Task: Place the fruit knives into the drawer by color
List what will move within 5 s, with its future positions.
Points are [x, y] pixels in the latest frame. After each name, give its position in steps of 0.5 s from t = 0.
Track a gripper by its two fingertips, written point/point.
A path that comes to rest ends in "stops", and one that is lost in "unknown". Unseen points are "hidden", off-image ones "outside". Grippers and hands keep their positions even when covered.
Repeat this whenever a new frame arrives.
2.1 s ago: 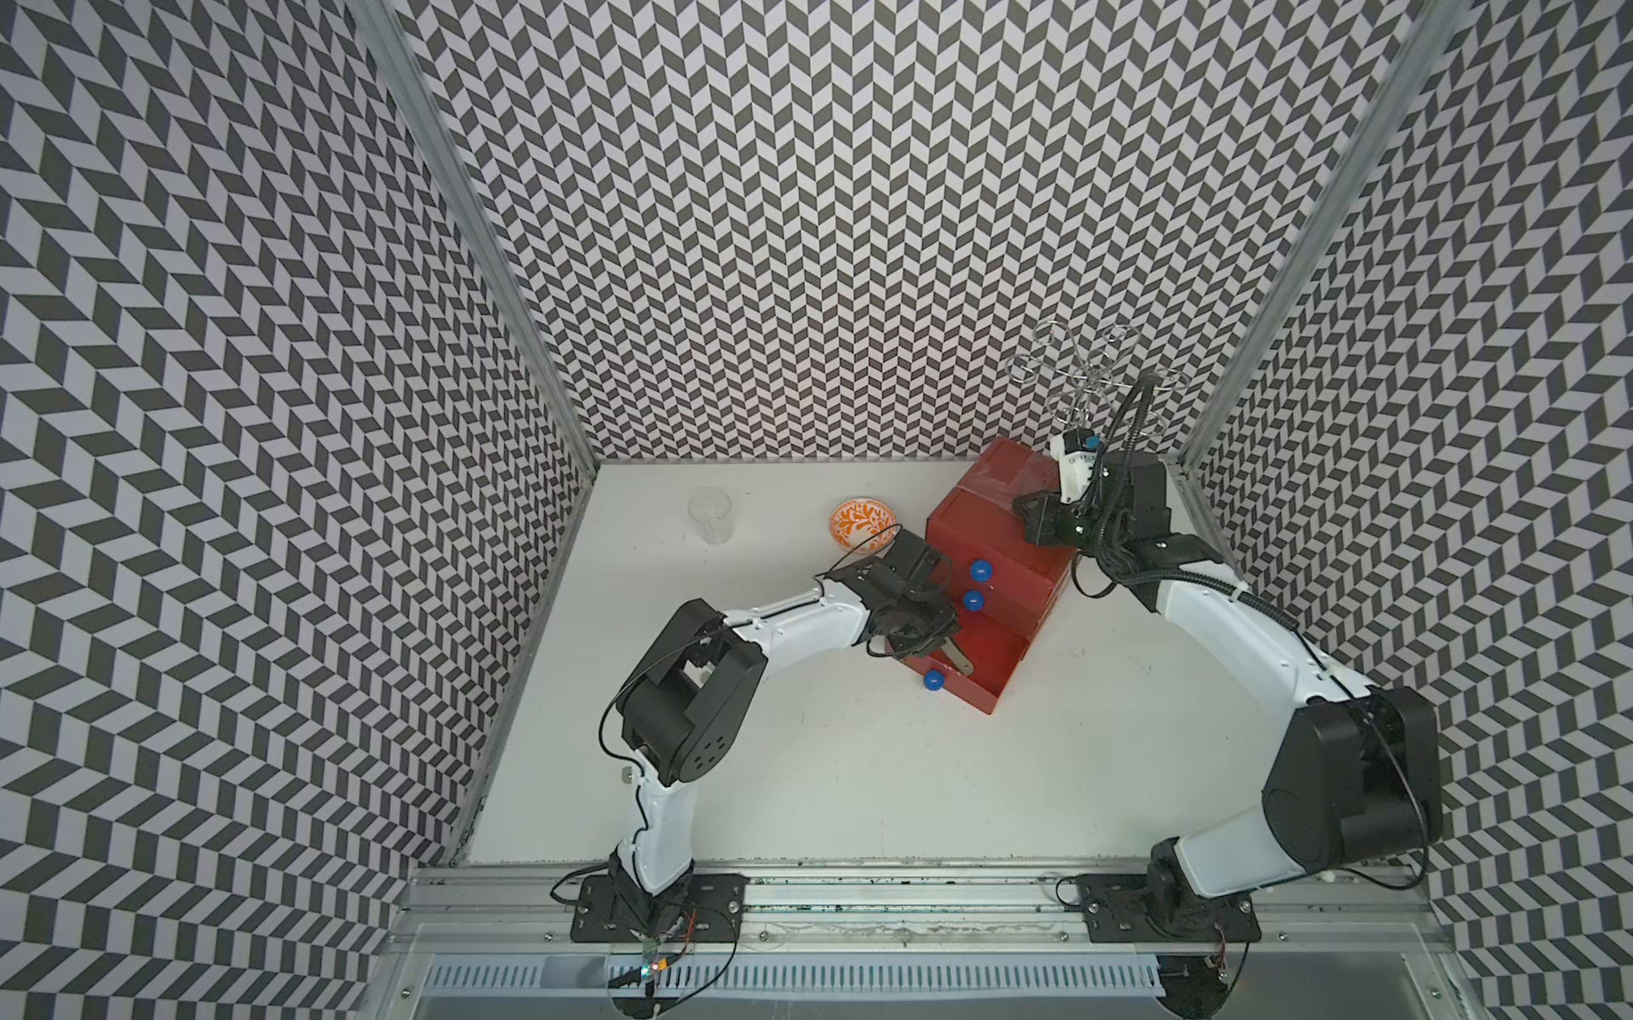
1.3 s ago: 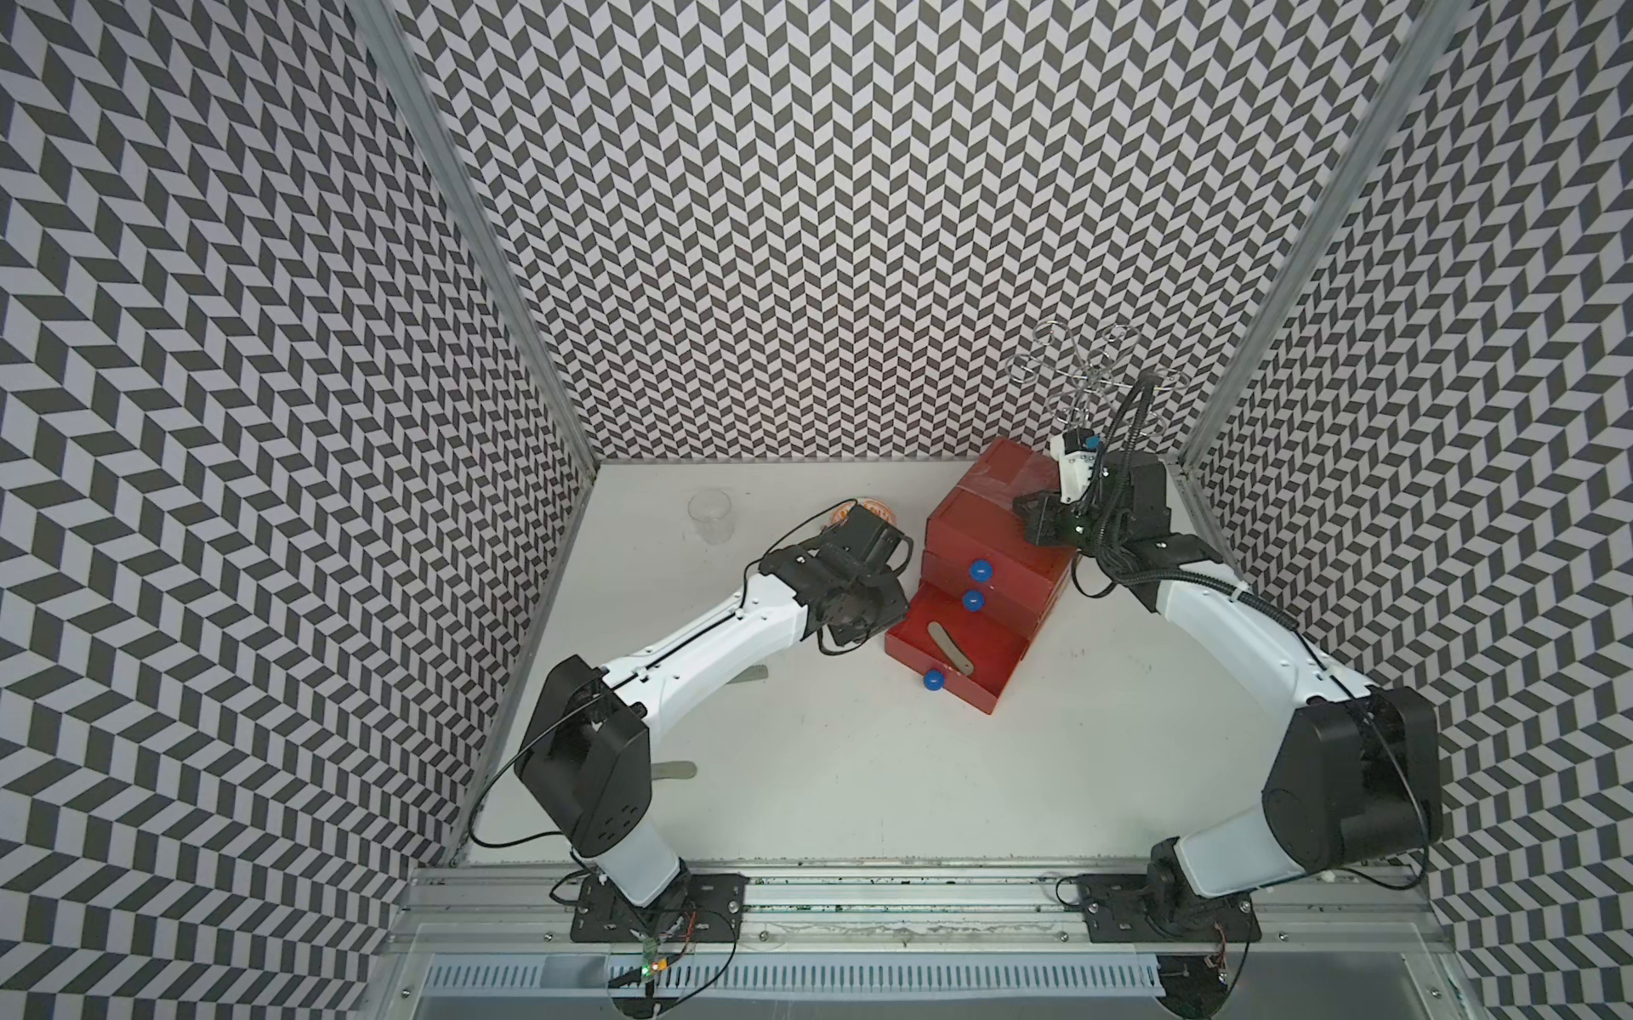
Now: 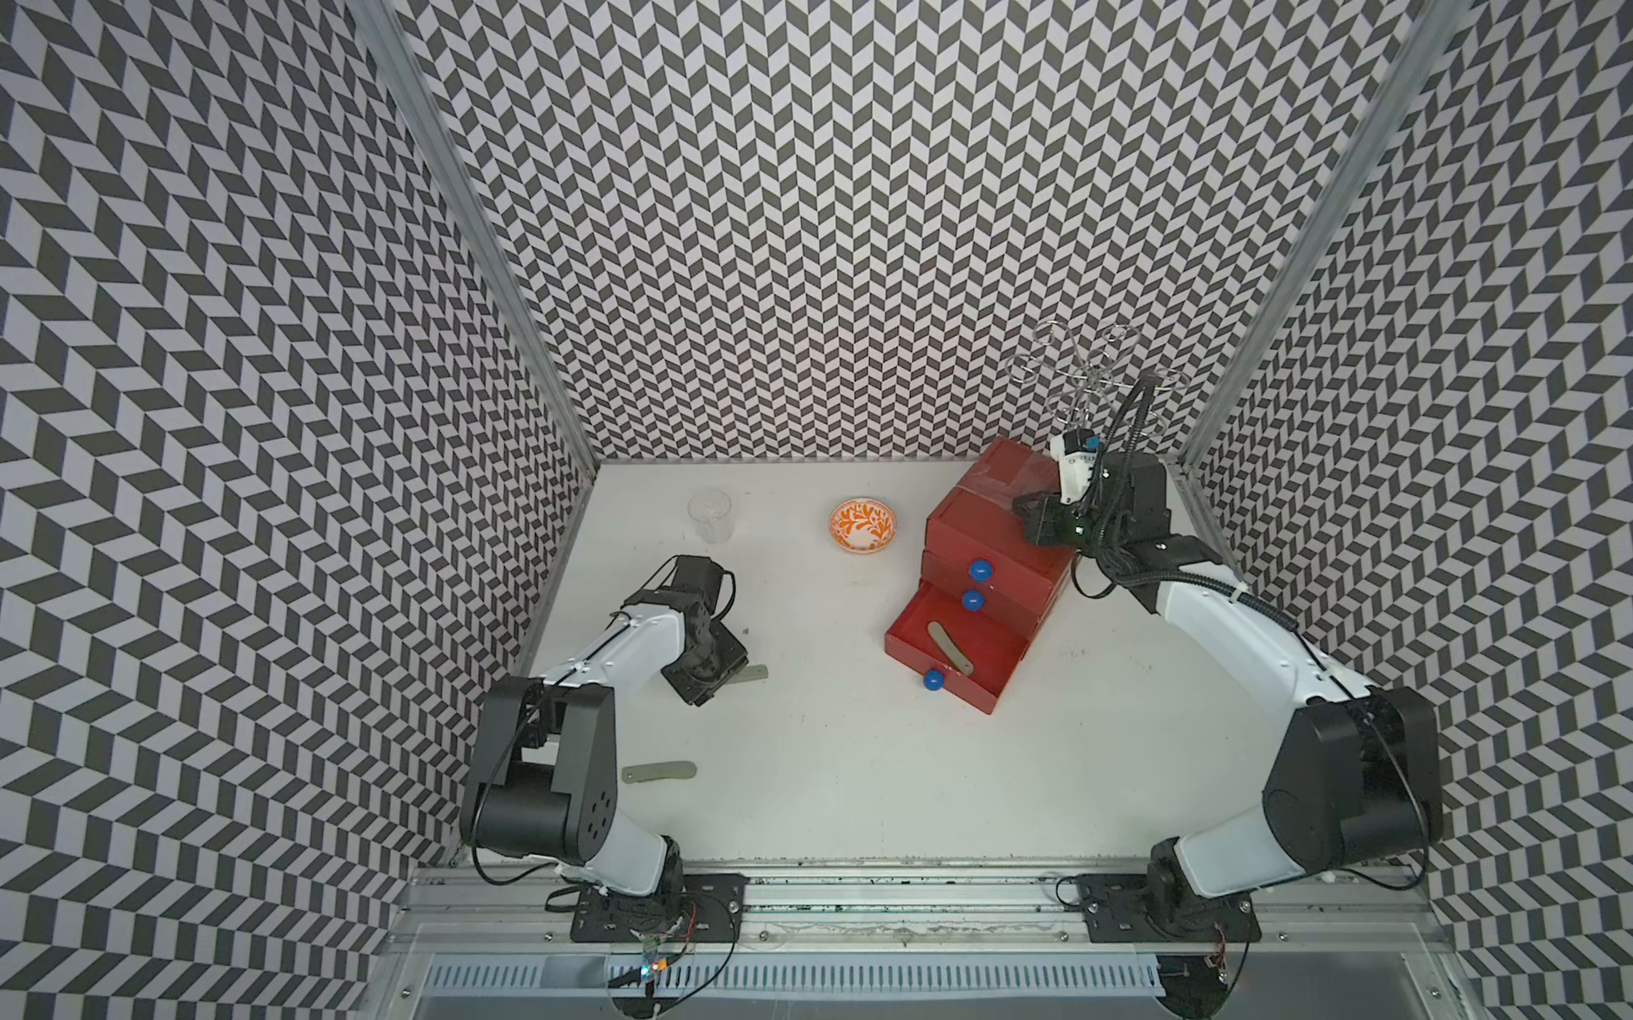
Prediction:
olive-green fruit knife: [732, 676] [732, 676] [736, 661] [739, 643] [746, 632] [749, 634] [750, 638] [751, 643] [757, 656] [764, 670] [766, 674]
left gripper: [722, 686]/[725, 666] [724, 684]/[727, 668] [729, 669]/[731, 654] [732, 649]/[736, 636] [738, 637]/[747, 624] [741, 638]/[753, 628] [742, 641]/[756, 635] [744, 646]/[759, 641] [748, 657]/[764, 653] [754, 669]/[772, 667] [756, 671]/[773, 669]

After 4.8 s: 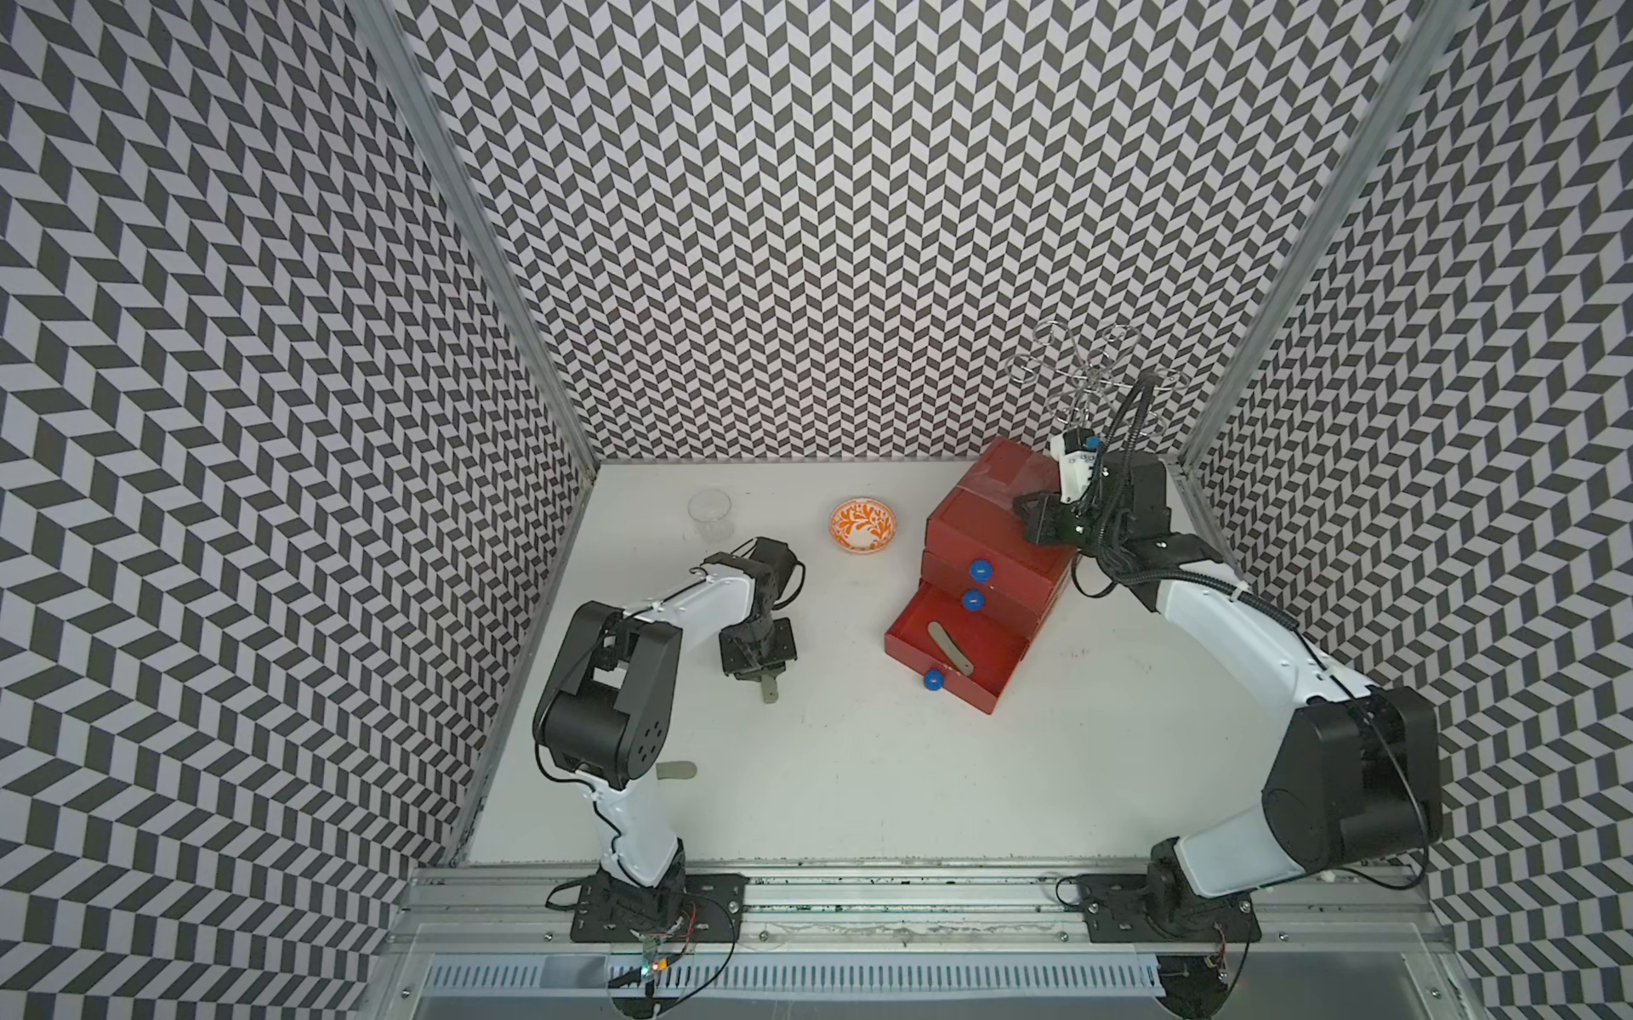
olive-green fruit knife: [766, 673] [766, 675] [766, 676] [806, 645] [885, 627] [934, 632] [953, 643] [959, 645] [967, 645] stops
left gripper: [755, 671]/[773, 668] [757, 673]/[773, 670] [758, 673]/[773, 671] [797, 645]/[814, 638] [873, 630]/[889, 619] [921, 637]/[936, 625] [938, 644]/[953, 632] [942, 647]/[960, 632] [931, 641]/[952, 624] [881, 638]/[902, 620] [734, 676]/[756, 657]

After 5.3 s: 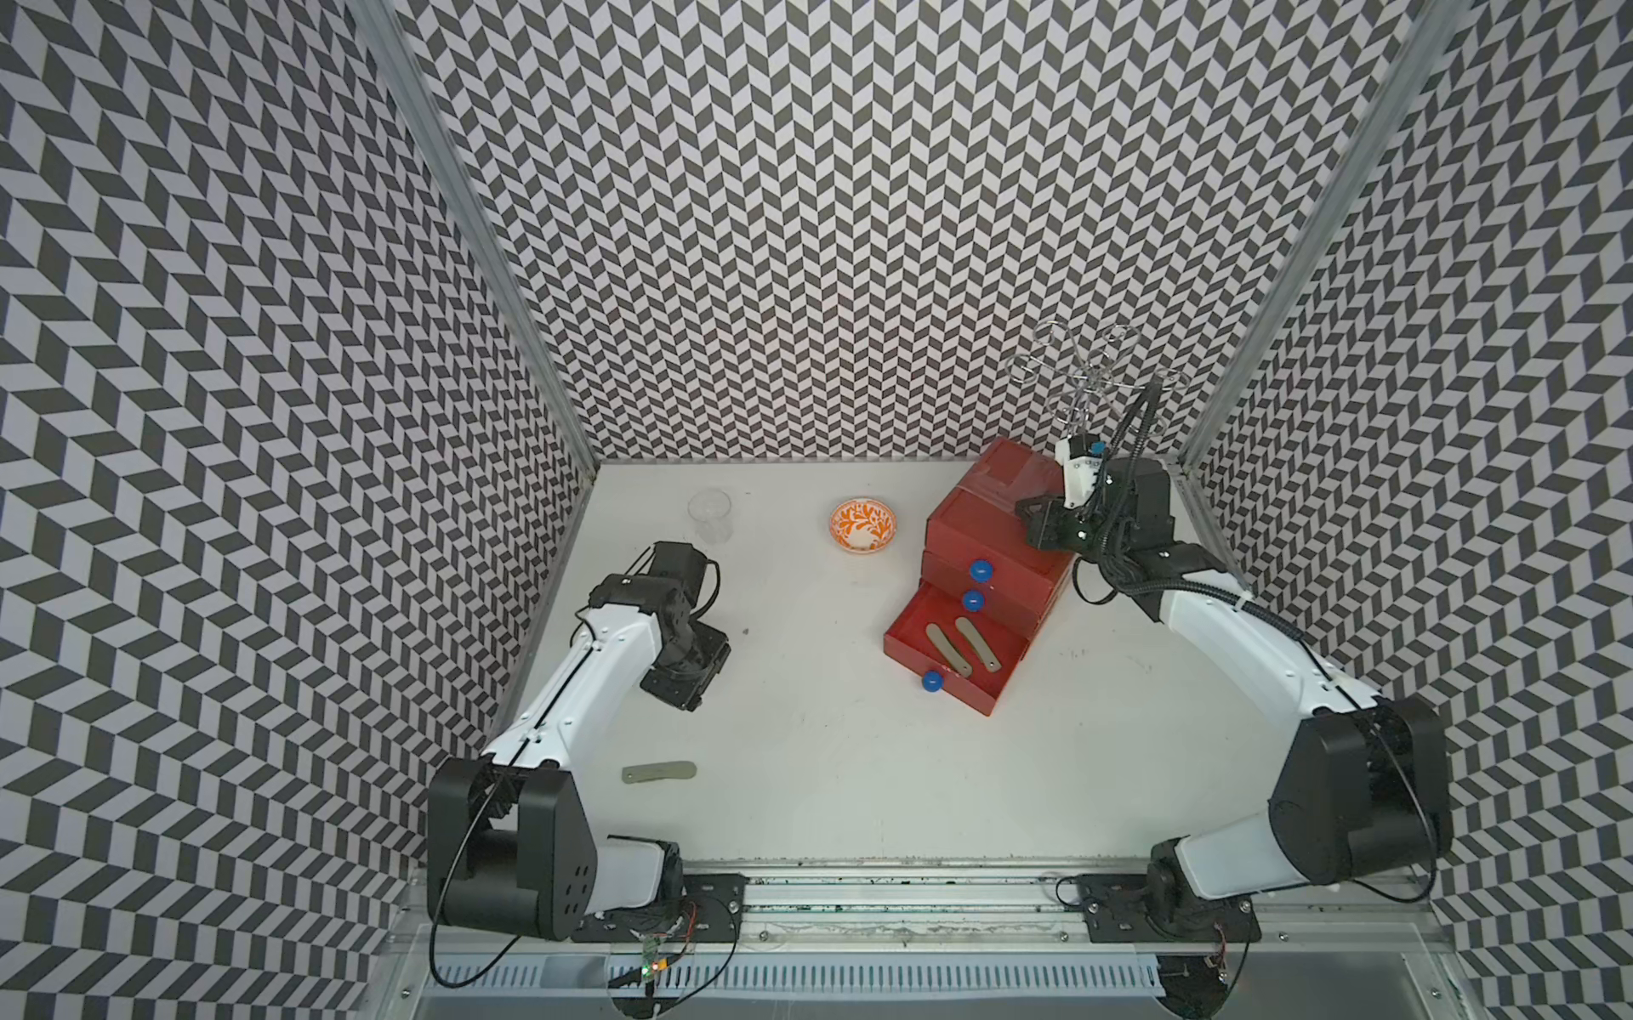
olive-green fruit knife: [658, 770] [658, 770] [658, 770] [658, 770] [658, 770] [659, 764] [673, 746] [724, 720] [781, 700] [835, 667] [890, 634]
left gripper: [684, 706]/[704, 686] [661, 778]/[669, 752] [656, 780]/[662, 755] [651, 783]/[656, 757] [651, 780]/[656, 760] [651, 774]/[657, 756] [663, 753]/[671, 736] [714, 724]/[727, 712] [771, 703]/[786, 692] [825, 670]/[841, 658] [880, 636]/[895, 624]

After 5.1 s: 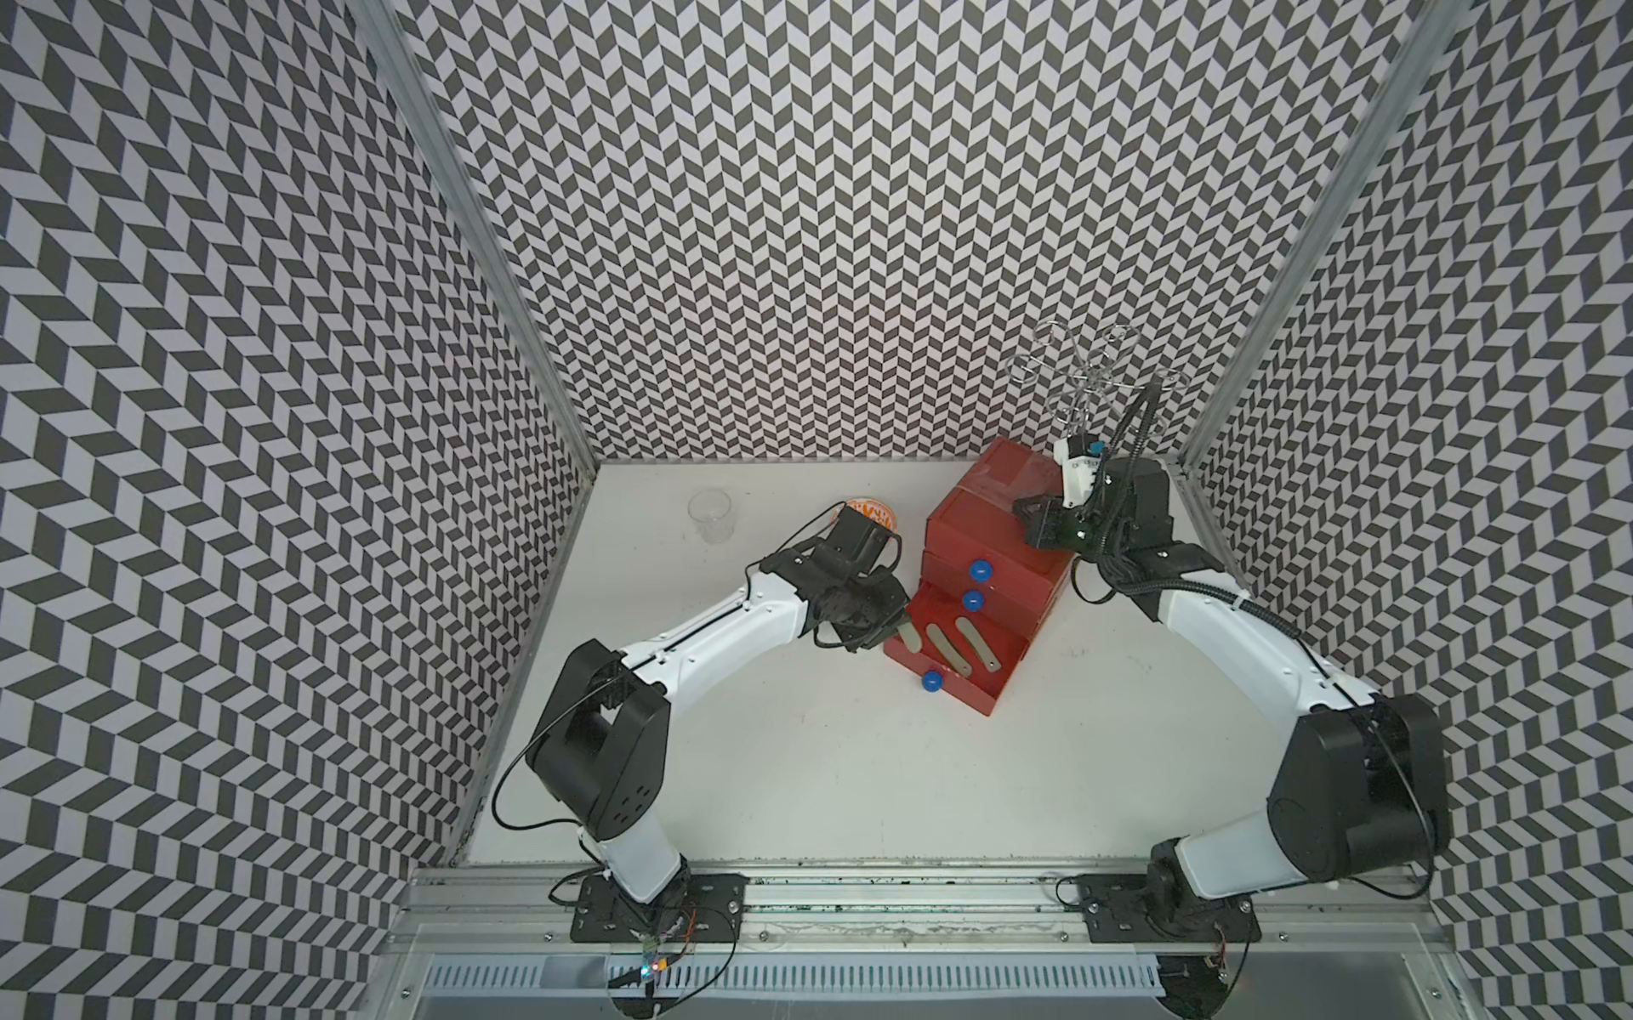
olive-green fruit knife: [901, 627] [934, 631] [955, 638] [959, 643] [960, 643] [961, 645] [963, 643] [975, 628] hidden hidden hidden
red drawer with blue knob: [957, 650] [957, 650] [957, 650] [957, 650] [957, 650] [957, 650] [959, 648] [976, 624] [991, 602] stops
left gripper: [890, 630]/[906, 617] [922, 633]/[937, 621] [940, 640]/[957, 628] [944, 645]/[963, 631] [936, 658]/[953, 642] [920, 682]/[930, 666] [922, 686]/[930, 669] [942, 657]/[949, 640] [957, 632]/[965, 615] [953, 620]/[961, 602] [826, 609]/[803, 604]
right gripper: [1016, 505]/[1028, 541] [1016, 505]/[1028, 541] [1016, 505]/[1028, 541] [1016, 505]/[1028, 541] [1016, 505]/[1028, 541] [1016, 505]/[1028, 541] [1016, 505]/[1028, 541] [1016, 505]/[1028, 541] [1016, 505]/[1028, 541] [1036, 521]/[1049, 559] [1075, 563]/[1115, 584]

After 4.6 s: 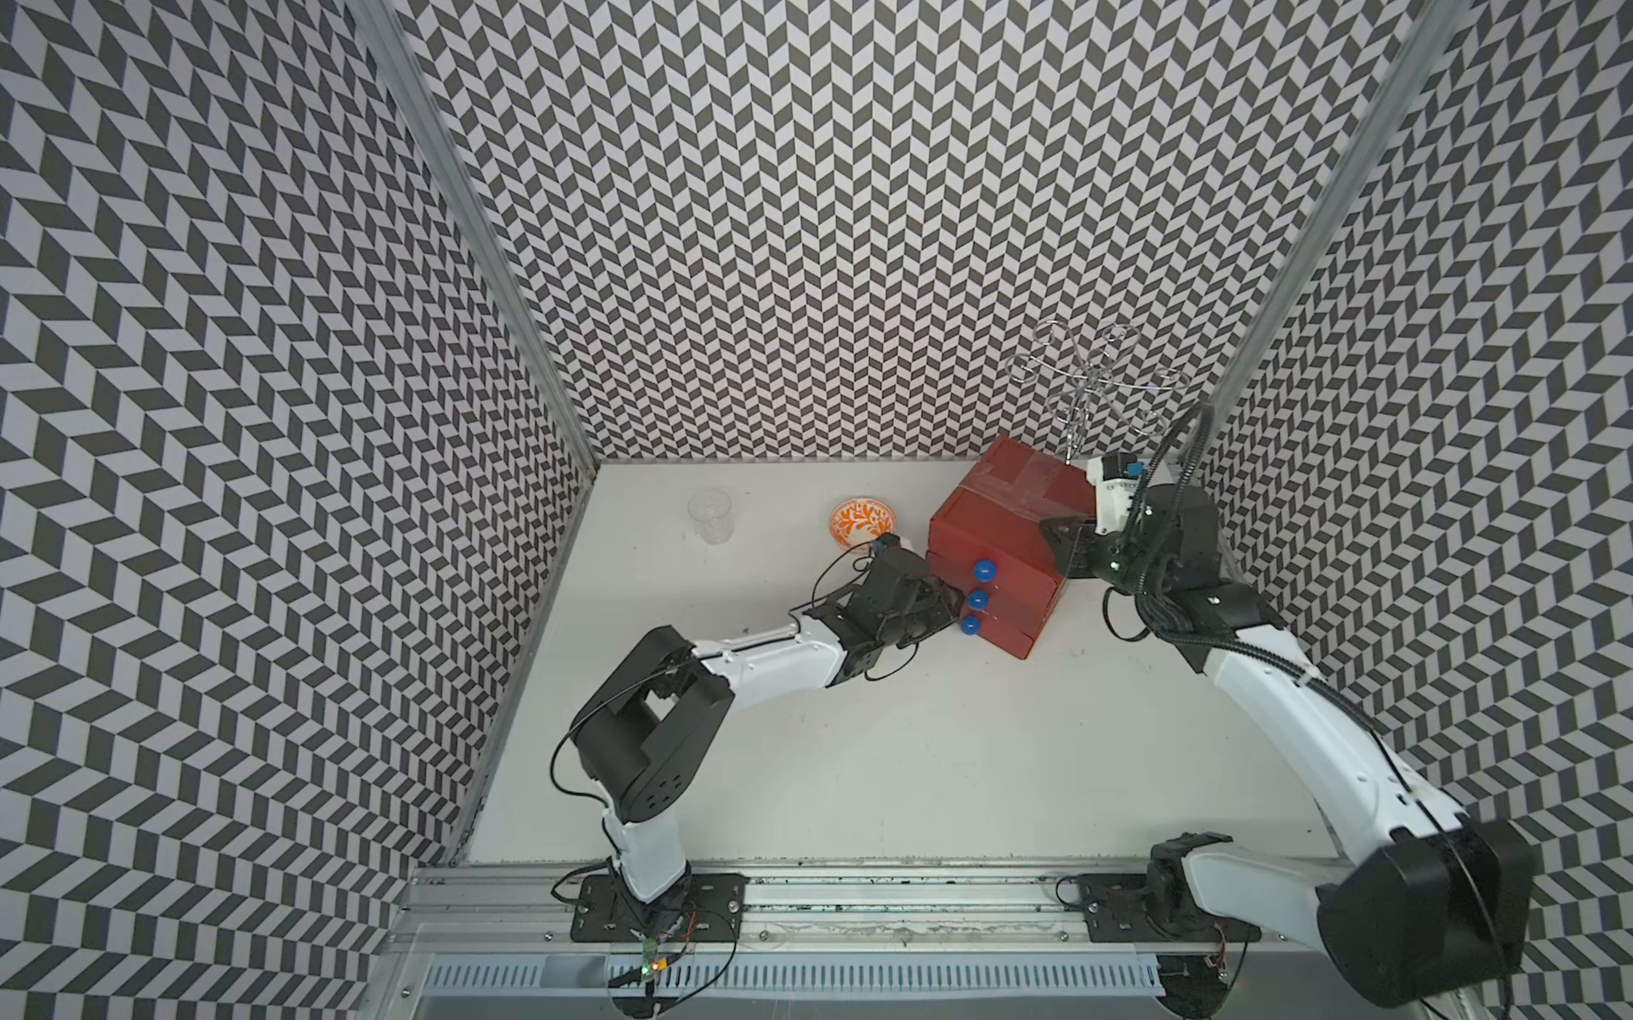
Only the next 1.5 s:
left gripper: [952, 617]/[959, 599] [794, 607]/[764, 605] [672, 598]/[613, 607] [691, 590]/[640, 597]
right gripper: [1041, 525]/[1054, 564] [1084, 572]/[1130, 589] [1116, 607]/[1189, 607] [1110, 595]/[1175, 595]

